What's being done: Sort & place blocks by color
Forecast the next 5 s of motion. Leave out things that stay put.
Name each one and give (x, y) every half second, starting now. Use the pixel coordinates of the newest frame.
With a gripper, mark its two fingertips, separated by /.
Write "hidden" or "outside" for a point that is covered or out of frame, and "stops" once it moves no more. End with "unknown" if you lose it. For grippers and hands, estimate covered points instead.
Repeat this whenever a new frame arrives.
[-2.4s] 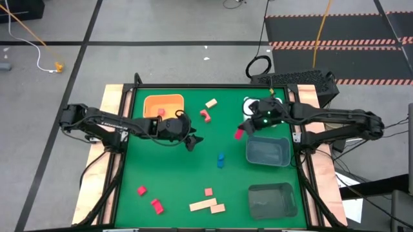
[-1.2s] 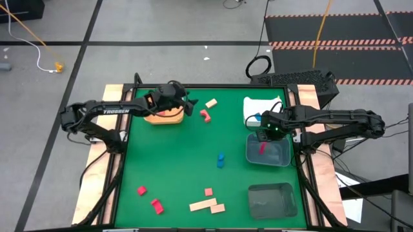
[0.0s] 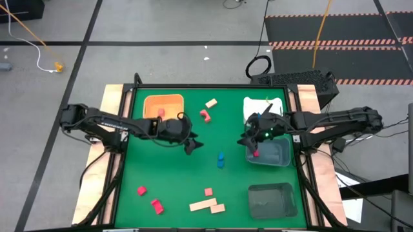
blue cube: (221, 157) (221, 157) (221, 157) (221, 157) (220, 157) (220, 157) (219, 157) (220, 144) (240, 118) hidden hidden
robot's left gripper: (198, 137)/(204, 145) (196, 151)/(202, 158) (194, 161)/(200, 168) (194, 163)/(199, 169) (194, 161)/(199, 168) (193, 160)/(199, 168) (193, 160)/(199, 168) (195, 153)/(201, 160) (194, 137)/(199, 145) (193, 115)/(197, 124) (188, 85)/(196, 92)
robot's right gripper: (237, 143)/(240, 137) (233, 159)/(232, 149) (224, 159)/(220, 150) (221, 158)/(216, 150) (221, 162)/(215, 155) (217, 161)/(213, 154) (216, 159)/(215, 156) (216, 149)/(216, 146) (235, 113)/(237, 111) (257, 104)/(260, 103) (263, 108)/(266, 108)

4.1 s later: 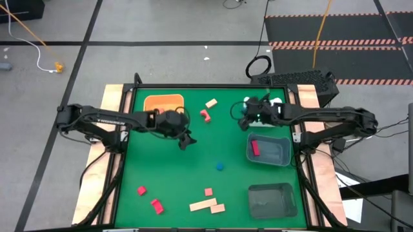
blue cube: (245, 112) hidden hidden hidden hidden hidden hidden (262, 106) stops
robot's left gripper: (192, 133)/(197, 142) (193, 109)/(198, 118) (185, 80)/(194, 88) (181, 76)/(190, 82) (192, 106)/(195, 111) (169, 146)/(172, 154) (146, 176)/(154, 182) (136, 185)/(146, 194) stops
robot's right gripper: (242, 110)/(244, 108) (258, 103)/(261, 102) (262, 108)/(264, 108) (256, 109)/(262, 110) (246, 107)/(251, 107) (237, 113)/(241, 112) (236, 125)/(238, 122) (236, 129)/(238, 125) stops

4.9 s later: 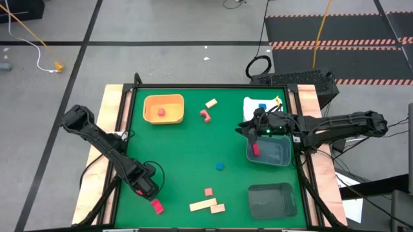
red cube: (141, 190) (146, 195) (151, 199) (161, 195) (179, 179) (197, 164) (207, 155) (208, 157) (210, 158) stops
robot's left gripper: (137, 187)/(148, 195) (138, 193)/(148, 201) (141, 195)/(145, 198) (161, 184)/(166, 186) (202, 157)/(204, 159) (209, 157)/(209, 159) (209, 160)/(208, 162) (209, 163)/(208, 165) (212, 163)/(212, 164) stops
robot's right gripper: (236, 129)/(238, 125) (236, 130)/(238, 125) (236, 129)/(238, 125) (235, 128)/(237, 124) (232, 143)/(232, 135) (226, 145)/(224, 136) (218, 151)/(215, 142) (213, 160)/(209, 152) (213, 163)/(209, 154) (213, 163)/(209, 155) (213, 162)/(210, 158)

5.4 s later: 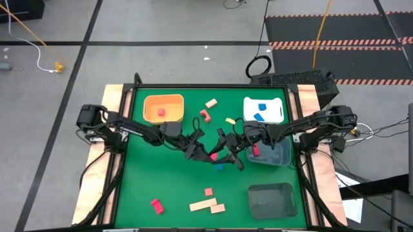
red cube: (214, 157) (216, 154) (219, 152) (232, 150) (249, 152) (264, 156) (273, 158) hidden hidden hidden hidden
robot's left gripper: (215, 159)/(214, 160) (216, 155)/(215, 156) (216, 155)/(215, 155) (216, 148)/(216, 148) (216, 148)/(215, 149) (216, 155)/(215, 156) (210, 179)/(208, 182) (196, 197)/(195, 202) (182, 209)/(180, 216) (187, 204)/(186, 212) (197, 204)/(196, 211)
robot's right gripper: (213, 163)/(209, 155) (211, 160)/(209, 155) (212, 158)/(210, 155) (226, 155)/(224, 152) (249, 148)/(250, 146) (259, 153)/(262, 148) (253, 157)/(256, 151) (246, 166)/(246, 160) (245, 169)/(245, 164) (243, 167)/(245, 162) (243, 167)/(245, 162)

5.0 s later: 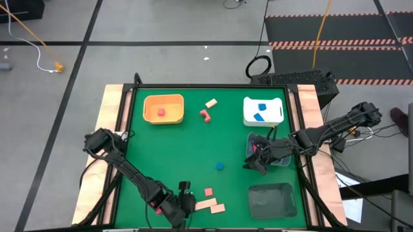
long wooden plank: (203, 204) (203, 204) (203, 204) (203, 204) (203, 203) (206, 203) (210, 195) (218, 181) (230, 168) (236, 163) (244, 171)
robot's left gripper: (197, 204)/(196, 211) (198, 204)/(198, 211) (199, 200)/(201, 212) (199, 198)/(199, 210) (193, 198)/(193, 210) (195, 198)/(195, 205) (199, 196)/(200, 202) (209, 182)/(211, 187) (224, 168)/(226, 174) (227, 163)/(229, 169) (228, 164)/(230, 170)

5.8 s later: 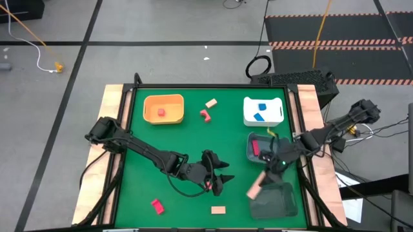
blue cube: (219, 166) (219, 166) (219, 166) (219, 166) hidden hidden hidden hidden hidden (233, 155) (232, 156)
long wooden plank: (257, 184) (269, 191) (267, 193) (262, 198) stops
robot's left gripper: (230, 166)/(234, 177) (231, 161)/(236, 171) (228, 160)/(234, 170) (218, 162)/(220, 174) (221, 158)/(222, 170) (222, 160)/(221, 172) (222, 158)/(221, 169) (222, 163)/(221, 170) (224, 162)/(223, 168) (235, 153)/(235, 159) (235, 151)/(236, 157)
robot's right gripper: (261, 186)/(261, 185) (277, 197)/(277, 195) (279, 201)/(279, 195) (283, 205)/(282, 199) (280, 202)/(276, 195) (268, 195)/(265, 187) (264, 191)/(261, 182) (263, 190)/(261, 182) (261, 187)/(260, 179) (245, 164)/(244, 157) (241, 156)/(242, 154)

